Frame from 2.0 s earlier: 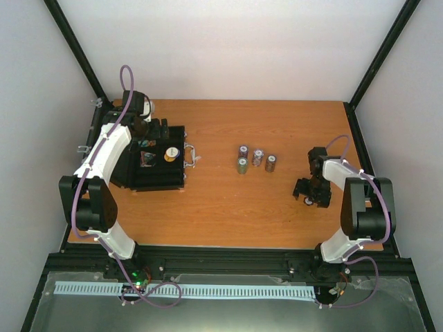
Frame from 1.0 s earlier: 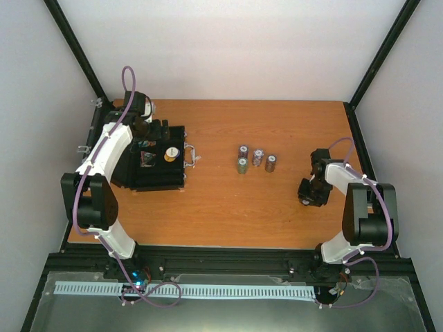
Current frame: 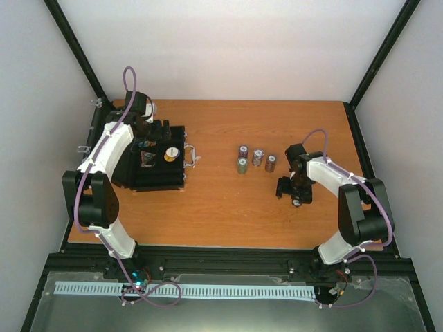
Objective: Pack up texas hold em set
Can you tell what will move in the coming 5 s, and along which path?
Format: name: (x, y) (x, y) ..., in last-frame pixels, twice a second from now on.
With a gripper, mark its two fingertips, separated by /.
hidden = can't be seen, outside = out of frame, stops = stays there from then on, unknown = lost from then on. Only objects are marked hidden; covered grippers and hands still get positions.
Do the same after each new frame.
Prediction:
single dark poker chip: (297, 203) (297, 203) (299, 158) (301, 103) hidden hidden (298, 108) stops
brown chip stack: (271, 163) (271, 163) (271, 163) (271, 163) (271, 163) (271, 163) (271, 163) (271, 163) (251, 159) (220, 152) (177, 154)
robot's left gripper: (146, 137)/(170, 134) (146, 137)/(170, 134) (146, 137)/(170, 134) (146, 137)/(170, 134) (146, 135)/(170, 131) (160, 124)/(184, 123) (160, 133)/(184, 132) (158, 133)/(183, 133) (150, 130)/(176, 130) (123, 120)/(151, 115) (98, 124)/(128, 115)
robot's right gripper: (280, 197)/(300, 202) (288, 203)/(305, 208) (292, 204)/(301, 206) (286, 198)/(298, 202) (285, 145)/(309, 153) (278, 132)/(300, 139) (262, 160)/(282, 162) (264, 163)/(281, 164) (266, 164)/(276, 165) (239, 148)/(249, 149) (167, 155)/(175, 155)

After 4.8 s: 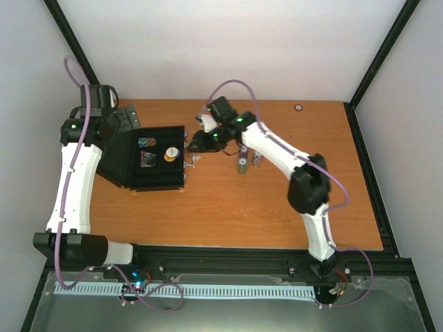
brown chip stack: (192, 147) (154, 164) (146, 178) (148, 180) (151, 181) stops
robot's left gripper: (103, 124)/(133, 116) (94, 124)/(125, 115) (98, 128)/(129, 119) (101, 128)/(131, 119) (104, 128)/(134, 120) (106, 128)/(135, 119) (106, 128)/(135, 119) (109, 130)/(138, 121) (112, 131)/(140, 123) (112, 130)/(140, 121) (118, 132)/(145, 123)
robot's right gripper: (189, 150)/(198, 150) (152, 162)/(160, 163) (144, 177)/(151, 177) (143, 179)/(152, 178) (146, 181)/(159, 178) (150, 175)/(164, 170) (148, 182)/(160, 178) (142, 185)/(152, 184) (142, 183)/(153, 180) (215, 149)/(234, 146) (242, 170)/(261, 165)

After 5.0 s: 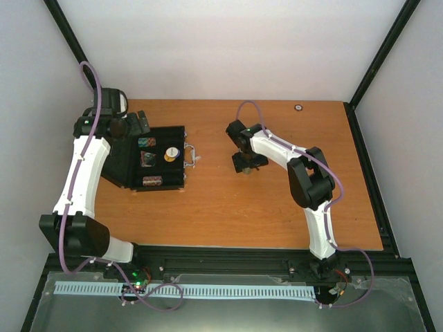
brown chip stack: (152, 181) (152, 181) (152, 181) (152, 181) (152, 181) (147, 181) (144, 181) stops
green chip stack: (246, 167) (227, 161) (208, 155) (179, 164) (171, 174) (165, 178) (162, 180) (163, 181) stops
robot's right gripper: (242, 169)/(260, 164) (241, 166)/(250, 164) (211, 154)/(219, 154) (173, 162)/(180, 162) (166, 169)/(173, 169) (162, 177)/(170, 176) (157, 178)/(166, 176) (158, 179)/(174, 173) (199, 160)/(223, 152) (226, 152)/(248, 144) (236, 154)/(246, 150)

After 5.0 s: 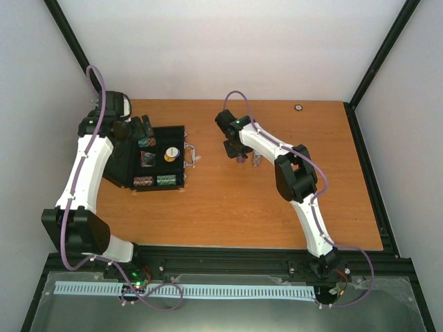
purple chip stack: (242, 155) (211, 159) (181, 163) (155, 168) (143, 172) (139, 173) (139, 173) (140, 173) (143, 173) (147, 173) (157, 171)
robot's left gripper: (125, 137)/(151, 128) (125, 136)/(151, 128) (120, 132)/(147, 123) (120, 135)/(147, 125) (123, 138)/(149, 128) (123, 138)/(149, 129) (127, 156)/(152, 146) (131, 170)/(155, 160) (131, 173)/(154, 163) (142, 172)/(162, 160) (153, 167)/(171, 154)
robot's right gripper: (236, 154)/(245, 150) (225, 153)/(234, 151) (169, 144)/(177, 145) (154, 162)/(162, 164) (140, 166)/(153, 166) (143, 167)/(157, 165) (182, 145)/(199, 144) (228, 141)/(246, 140) (242, 144)/(259, 143) (245, 143)/(262, 143) (247, 146)/(264, 146)

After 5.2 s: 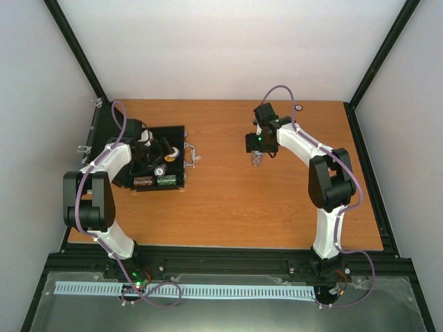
purple chip stack: (160, 171) (163, 171) (163, 171) (158, 171) (152, 172) (147, 173) (142, 173) (139, 173) (145, 172) (161, 165) (165, 168)
robot's left gripper: (157, 165)/(175, 151) (159, 153)/(177, 140) (152, 160)/(168, 155) (153, 169)/(169, 166) (149, 171)/(165, 170) (133, 171)/(153, 172) (124, 167)/(145, 170) (131, 169)/(148, 170) (138, 171)/(148, 170) (159, 163)/(168, 160) (170, 168)/(178, 165)
robot's right gripper: (248, 149)/(265, 149) (248, 149)/(265, 149) (248, 149)/(265, 149) (248, 149)/(265, 149) (249, 150)/(266, 150) (251, 150)/(268, 150) (252, 150)/(269, 150) (254, 152)/(271, 153) (256, 154)/(272, 155) stops

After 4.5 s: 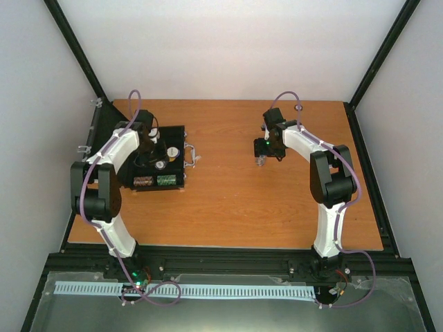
purple chip stack: (161, 165) (165, 168) (169, 171) (157, 172) (148, 172) (144, 173) (140, 172) (134, 170) (139, 172) (144, 173) (145, 172)
robot's left gripper: (159, 163)/(168, 160) (170, 168)/(178, 165) (159, 174)/(176, 169) (143, 170)/(162, 168) (130, 170)/(150, 170) (133, 175)/(151, 175) (138, 175)/(148, 174) (126, 173)/(136, 173) (134, 175)/(154, 176) (139, 171)/(164, 170) (149, 164)/(174, 160)

